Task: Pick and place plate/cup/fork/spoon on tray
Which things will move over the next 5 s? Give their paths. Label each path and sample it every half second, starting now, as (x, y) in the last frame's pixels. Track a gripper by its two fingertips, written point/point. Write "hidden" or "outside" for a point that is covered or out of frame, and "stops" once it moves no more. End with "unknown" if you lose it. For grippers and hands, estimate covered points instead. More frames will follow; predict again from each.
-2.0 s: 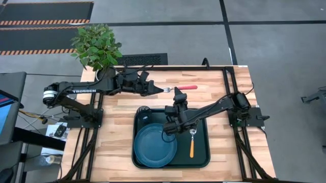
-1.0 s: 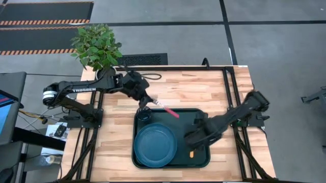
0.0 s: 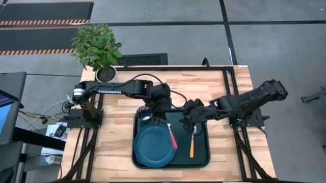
fork with pink handle: (172, 135) (175, 134) (178, 133) (178, 132) (178, 133) (181, 139) (183, 142) stops
robot's left gripper: (166, 120)/(166, 120) (170, 119)/(170, 119) (171, 119)/(171, 119) (171, 119)/(171, 119) (172, 118)/(172, 118) (174, 112)/(174, 114) (173, 105)/(173, 111) (169, 97)/(169, 104) stops
robot's right gripper: (179, 121)/(182, 114) (175, 124)/(177, 117) (174, 121)/(176, 116) (173, 120)/(174, 117) (174, 119)/(174, 119) (178, 123)/(178, 123) (188, 130)/(188, 130) (187, 132)/(187, 132) stops

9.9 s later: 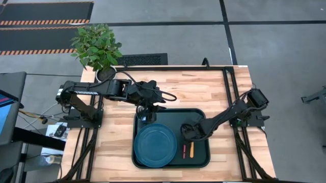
robot's right gripper: (187, 131)/(189, 128) (185, 131)/(188, 127) (184, 129)/(188, 125) (185, 128)/(186, 127) (181, 126)/(181, 126) (182, 127)/(182, 127) (182, 129)/(183, 128) (184, 129)/(187, 127) (196, 123)/(200, 121) stops

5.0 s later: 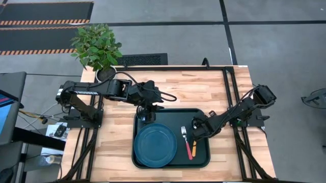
robot's left gripper: (163, 103)/(163, 107) (163, 103)/(163, 107) (163, 103)/(164, 107) (163, 103)/(163, 107) (163, 103)/(163, 107) (163, 103)/(164, 107) (160, 96)/(161, 101) (138, 101)/(138, 106) (123, 95)/(124, 99) (127, 104)/(128, 108) (128, 106)/(128, 109)
robot's right gripper: (197, 121)/(200, 119) (195, 124)/(197, 122) (184, 123)/(186, 120) (178, 125)/(180, 122) (179, 126)/(181, 123) (181, 126)/(183, 123) (178, 112)/(180, 108) (201, 99)/(202, 96) (209, 93)/(210, 90) (205, 96)/(206, 94) (206, 93)/(208, 91)

